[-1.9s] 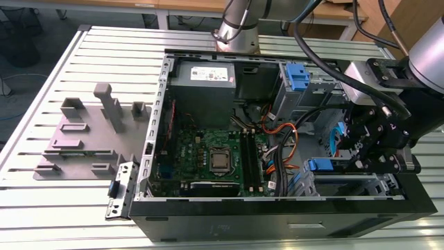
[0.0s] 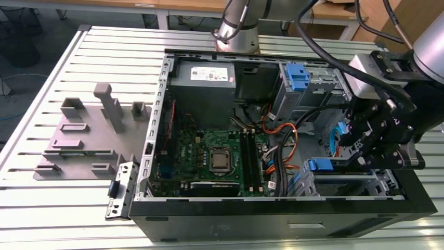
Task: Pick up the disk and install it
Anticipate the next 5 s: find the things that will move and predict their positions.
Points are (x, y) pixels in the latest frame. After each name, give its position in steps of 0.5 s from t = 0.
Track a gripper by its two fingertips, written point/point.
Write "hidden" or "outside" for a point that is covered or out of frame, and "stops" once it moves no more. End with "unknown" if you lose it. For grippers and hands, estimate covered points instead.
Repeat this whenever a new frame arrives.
black robot gripper: (339, 143)/(346, 164) (341, 140)/(349, 159) (342, 138)/(350, 157) (342, 137)/(350, 155) (341, 135)/(349, 152) (341, 131)/(347, 149) (340, 128)/(345, 145) (340, 125)/(344, 142) (342, 126)/(348, 144) (344, 128)/(350, 147) (344, 131)/(350, 149)

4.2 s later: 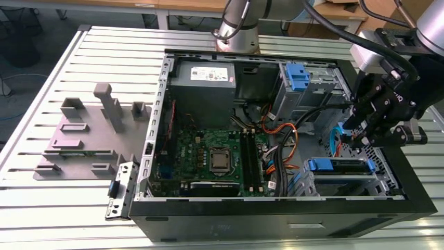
black robot gripper: (343, 126)/(350, 145) (344, 130)/(350, 149) (343, 131)/(349, 150) (341, 132)/(347, 150) (340, 133)/(346, 150) (339, 134)/(345, 150) (339, 135)/(345, 149) (340, 138)/(343, 147) (341, 140)/(343, 147) stops

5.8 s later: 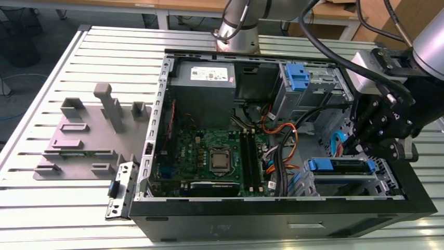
black robot gripper: (343, 144)/(345, 151) (343, 146)/(345, 153) (342, 148)/(344, 155) (342, 149)/(344, 156) (342, 150)/(344, 157) stops

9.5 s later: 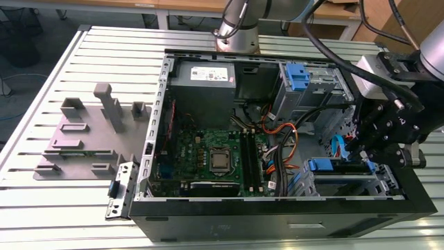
black robot gripper: (345, 147)/(349, 158) (346, 147)/(350, 158) (348, 146)/(351, 157) (350, 146)/(354, 157) (352, 145)/(356, 156) (351, 145)/(355, 156) (350, 143)/(354, 154) (349, 141)/(353, 151) (348, 138)/(352, 149) (348, 135)/(352, 146) (350, 134)/(354, 145)

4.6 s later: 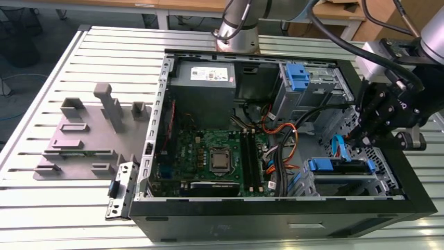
black robot gripper: (348, 135)/(352, 145) (351, 134)/(355, 145) (352, 133)/(357, 145) (352, 131)/(359, 148) (351, 129)/(358, 146) (354, 128)/(361, 145) (358, 128)/(365, 144) (359, 128)/(366, 145) stops

